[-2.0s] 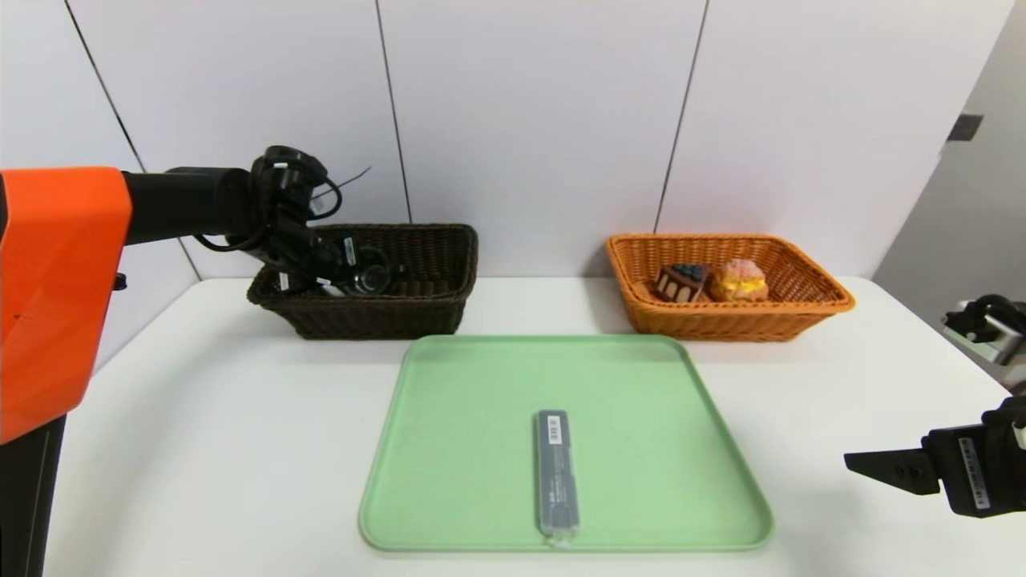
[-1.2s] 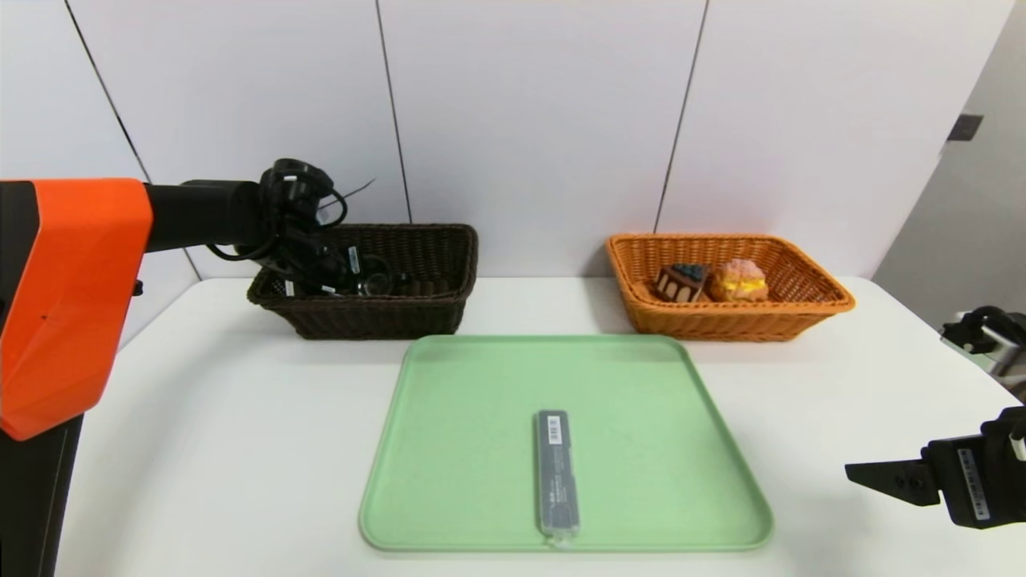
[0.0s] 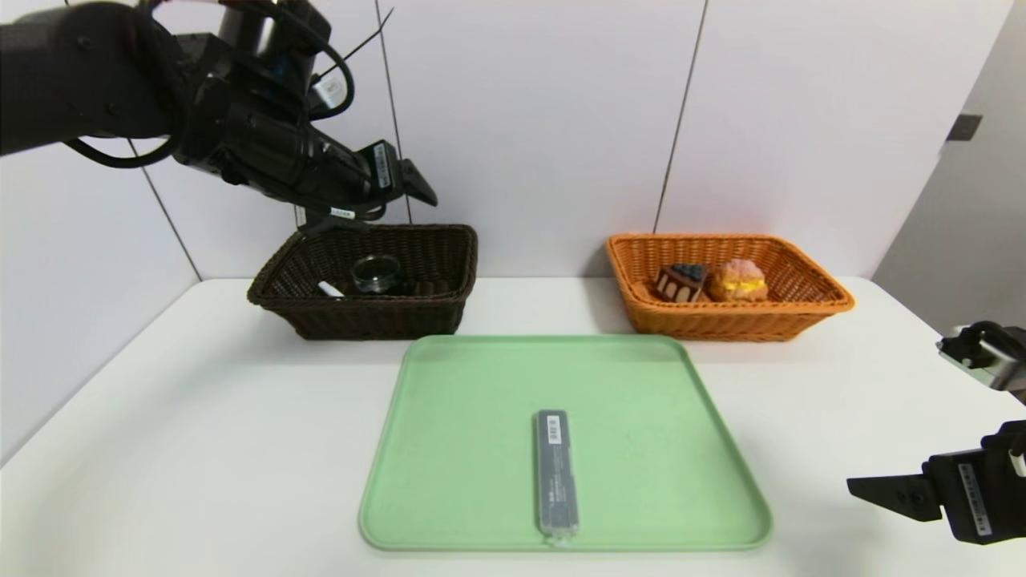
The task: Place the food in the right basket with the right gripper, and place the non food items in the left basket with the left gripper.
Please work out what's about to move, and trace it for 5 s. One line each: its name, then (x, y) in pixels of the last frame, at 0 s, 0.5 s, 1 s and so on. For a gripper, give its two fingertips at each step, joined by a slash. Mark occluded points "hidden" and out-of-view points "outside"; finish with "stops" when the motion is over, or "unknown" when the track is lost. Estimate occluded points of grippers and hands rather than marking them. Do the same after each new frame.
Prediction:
long grey case: (556, 474) (556, 474) (556, 474) (556, 474) (556, 474) (556, 474) (557, 474) (563, 461) (565, 389) (452, 279) (401, 241)
robot's left gripper: (368, 227)/(431, 201) (471, 350)/(573, 326) (517, 416)/(623, 406) (510, 446)/(609, 454) (511, 455)/(604, 471) (522, 454)/(611, 469) (540, 459)/(592, 467) (554, 461)/(582, 466) (558, 358)/(587, 356) (408, 215)/(432, 206) (392, 225)/(412, 216)
robot's right gripper: (856, 489)/(951, 472) (854, 489)/(949, 474) (854, 481)/(949, 467) (853, 449)/(952, 438) (854, 453)/(952, 442) (855, 459)/(953, 447) (859, 458)/(959, 447) (865, 463)/(965, 452) (869, 470)/(969, 459) stops

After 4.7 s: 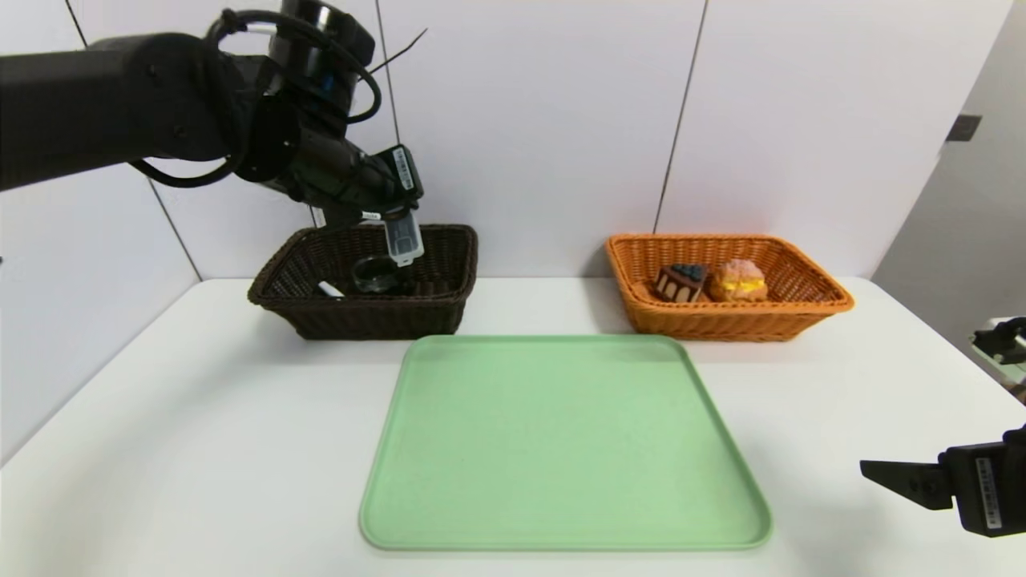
long grey case: (399, 228) (402, 253) (410, 269) (415, 280) (423, 280) (431, 279) stops
robot's left gripper: (389, 212)/(410, 203) (393, 238)/(411, 230) (400, 253)/(417, 246) (404, 264)/(421, 257) (393, 270)/(433, 256) (365, 206)/(426, 192) (230, 209)/(325, 217) outside/(54, 268) outside outside outside
robot's right gripper: (869, 470)/(969, 458) (869, 474)/(969, 462) (868, 476)/(969, 464) (869, 478)/(969, 466) (868, 479)/(968, 467) (865, 443)/(965, 432) (843, 286)/(939, 268) (910, 225)/outside outside outside outside

